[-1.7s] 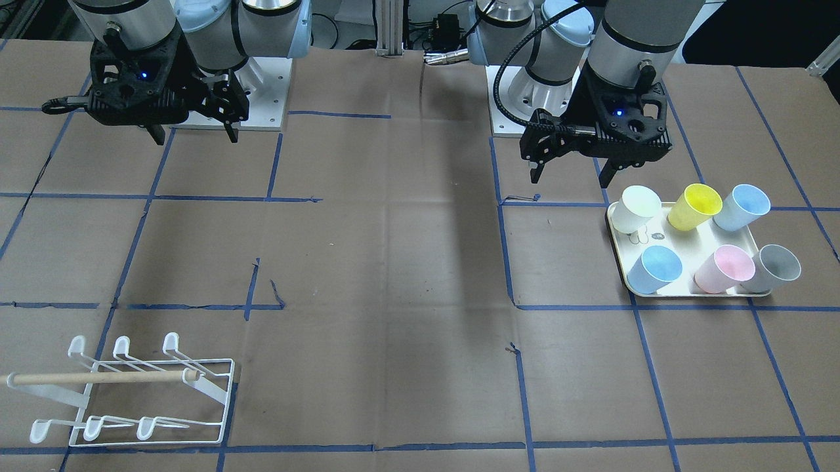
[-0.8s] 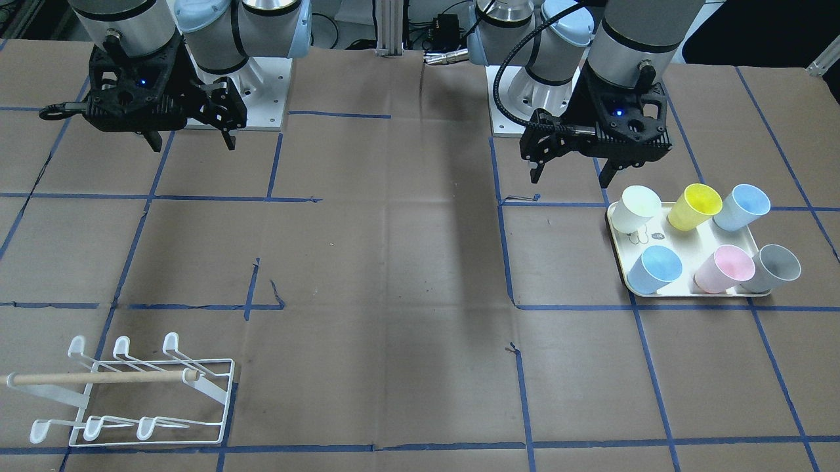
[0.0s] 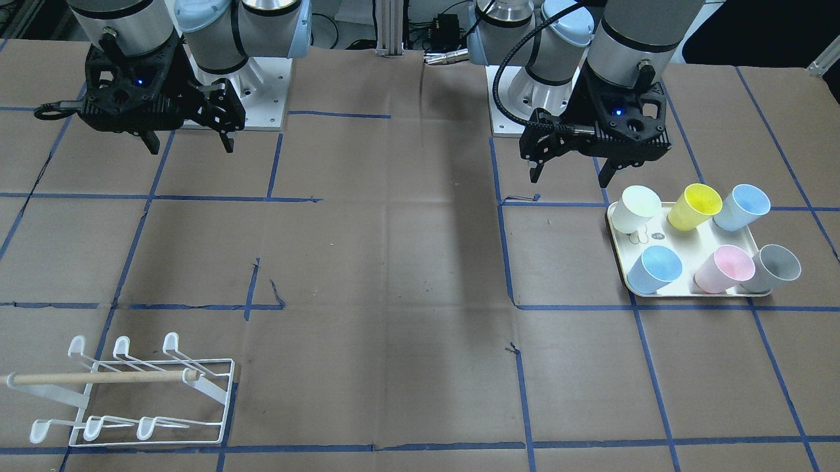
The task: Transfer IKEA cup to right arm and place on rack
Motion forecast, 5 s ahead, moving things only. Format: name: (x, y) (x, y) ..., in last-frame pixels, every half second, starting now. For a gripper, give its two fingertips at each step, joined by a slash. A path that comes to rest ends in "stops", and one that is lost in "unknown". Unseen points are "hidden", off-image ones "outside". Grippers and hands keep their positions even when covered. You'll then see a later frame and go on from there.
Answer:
light blue cup: (654, 269) (654, 269) (654, 269) (654, 269) (654, 269) (654, 269) (654, 269) (654, 269) (657, 269) (687, 273) (707, 285)
robot's left gripper: (598, 185)/(536, 181) (624, 184)/(565, 182) (683, 186)/(629, 184) (695, 210)/(644, 209) (681, 253)/(634, 252) (661, 261)/(618, 260) (660, 259)/(617, 258) (661, 258)/(623, 258) (644, 261)/(641, 261) (664, 258)/(663, 258) (706, 266)/(704, 266)

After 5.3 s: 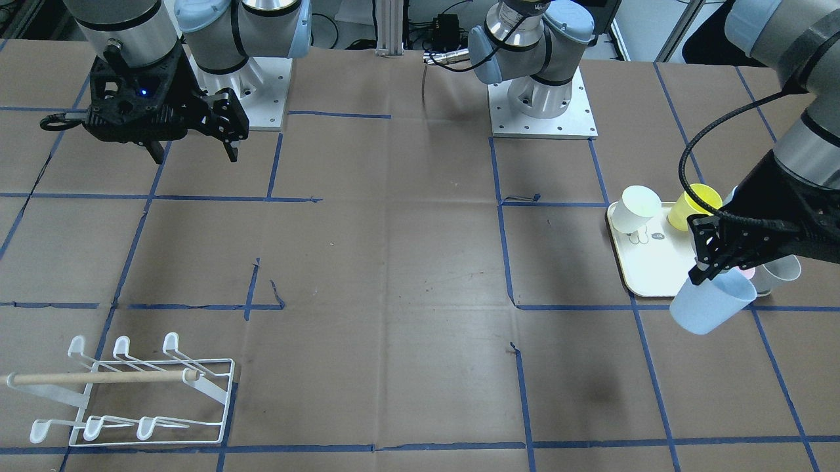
light blue cup: (711, 302) (640, 320) (569, 338) (503, 318) (440, 286) (376, 254) stops
robot's left gripper: (697, 280)/(695, 280) (635, 315)/(634, 314) (518, 296)/(517, 294) (440, 251)/(439, 250) (391, 232)/(390, 230) (380, 225)/(379, 224) stops
robot's right gripper: (233, 158)/(166, 160) (263, 207)/(203, 210) (277, 217)/(248, 219) (272, 176)/(275, 188) (277, 164)/(286, 179) (280, 174)/(289, 185) (301, 193)/(306, 196) (314, 206)/(317, 206) (340, 224)/(339, 222) (348, 238)/(346, 233) (356, 251)/(353, 244)

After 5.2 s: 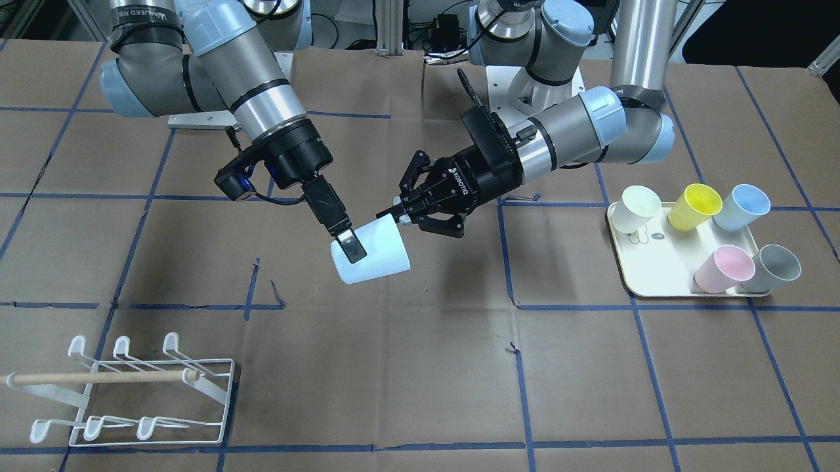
light blue cup: (371, 250) (371, 250) (371, 250) (371, 250) (371, 250) (371, 250) (370, 250) (344, 264) (250, 309) (144, 368) (93, 423)
robot's left gripper: (378, 224)/(378, 223) (378, 224)/(378, 223) (378, 224)/(378, 223) (378, 224)/(378, 222) (380, 225)/(377, 219) (390, 233)/(377, 209) (434, 240)/(408, 199) (485, 245)/(448, 201) (529, 299)/(476, 263) (567, 276)/(506, 261) (584, 205)/(524, 198)
robot's right gripper: (360, 257)/(356, 249) (368, 267)/(363, 258) (371, 269)/(366, 260) (373, 271)/(369, 263) (373, 271)/(368, 263) (373, 270)/(369, 263) (371, 271)/(367, 265) (332, 291)/(319, 291) (256, 326)/(217, 335) (162, 385)/(108, 393) (116, 446)/(51, 456)

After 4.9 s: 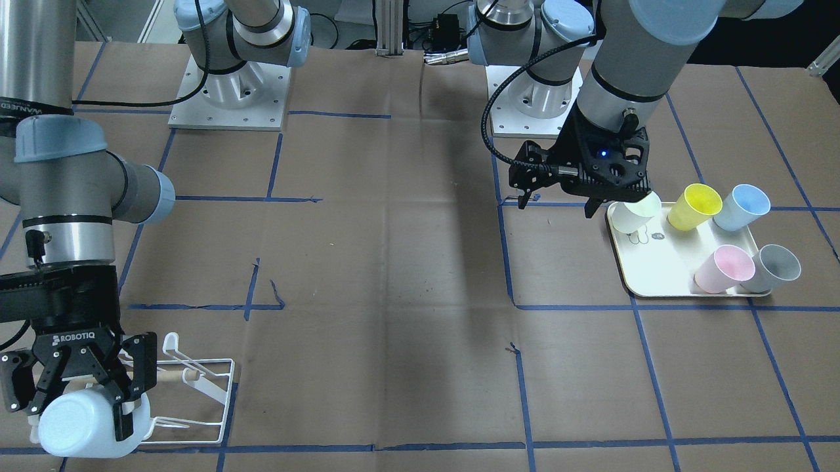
light blue cup: (92, 422) (99, 429) (105, 436) (116, 438) (131, 437) (146, 435) (155, 435) stops
white cup: (635, 210) (635, 210) (635, 210) (635, 210) (635, 210) (635, 210) (635, 210) (635, 210) (656, 209) (687, 207) (691, 235)
robot's left gripper: (583, 214)/(523, 206) (589, 174)/(530, 168) (635, 157)/(583, 154) (681, 160)/(633, 160) (669, 175)/(624, 175) (653, 198)/(610, 199) (644, 205)/(603, 204) (638, 204)/(610, 204) (633, 204)/(632, 204) (672, 197)/(671, 197) (714, 218)/(712, 218)
robot's right gripper: (120, 438)/(57, 448) (111, 470)/outside (130, 457)/(72, 464) (139, 454)/(81, 461) (157, 446)/(102, 453) (172, 437)/(99, 447) (168, 431)/(89, 443) (182, 384)/(99, 398) (291, 339)/(228, 353) (329, 304)/(300, 306) (338, 279)/(330, 275)

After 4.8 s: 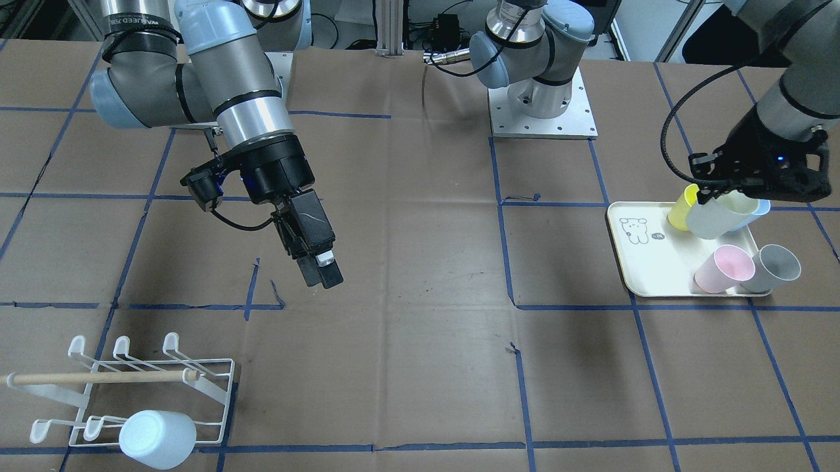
white cup: (721, 214) (652, 264) (583, 315) (518, 323) (459, 282) (423, 260) (404, 248) stops
robot's left gripper: (700, 200)/(699, 199) (690, 259)/(688, 258) (604, 317)/(602, 316) (496, 291)/(494, 289) (451, 252)/(450, 250) (416, 226)/(415, 225) (407, 223)/(406, 221) stops
robot's right gripper: (333, 283)/(317, 283) (341, 278)/(334, 272) (345, 276)/(338, 270) (356, 269)/(347, 264) (359, 264)/(352, 261) (357, 260)/(355, 256) (358, 253)/(358, 253) (363, 256)/(362, 255) (378, 255)/(374, 254) (393, 254)/(387, 253) (406, 259)/(399, 257)

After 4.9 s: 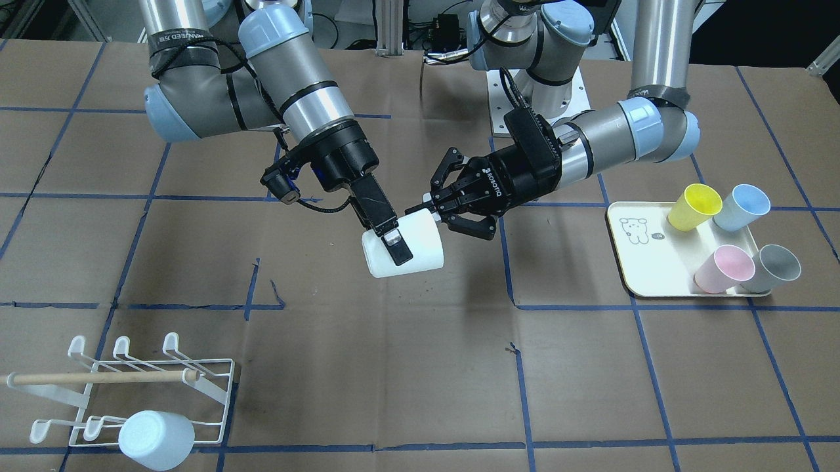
white cup: (403, 245) (404, 245) (405, 244) (406, 244) (407, 244) (406, 244) (405, 245) (352, 259) (286, 276) (193, 295) (84, 339)
robot's left gripper: (406, 220)/(406, 219) (406, 221)/(406, 219) (406, 221)/(406, 219) (410, 228)/(407, 222) (427, 249)/(408, 214) (437, 253)/(410, 206) (467, 251)/(433, 193) (509, 256)/(473, 196) (556, 312)/(507, 257) (595, 367)/(535, 337) (583, 329)/(522, 316)
robot's right gripper: (405, 259)/(398, 257) (408, 261)/(401, 259) (411, 263)/(404, 262) (412, 262)/(406, 261) (413, 262)/(406, 261) (413, 262)/(406, 261) (412, 263)/(406, 262) (375, 281)/(372, 279) (280, 299)/(281, 303) (177, 315)/(153, 328) (71, 343)/(20, 354)

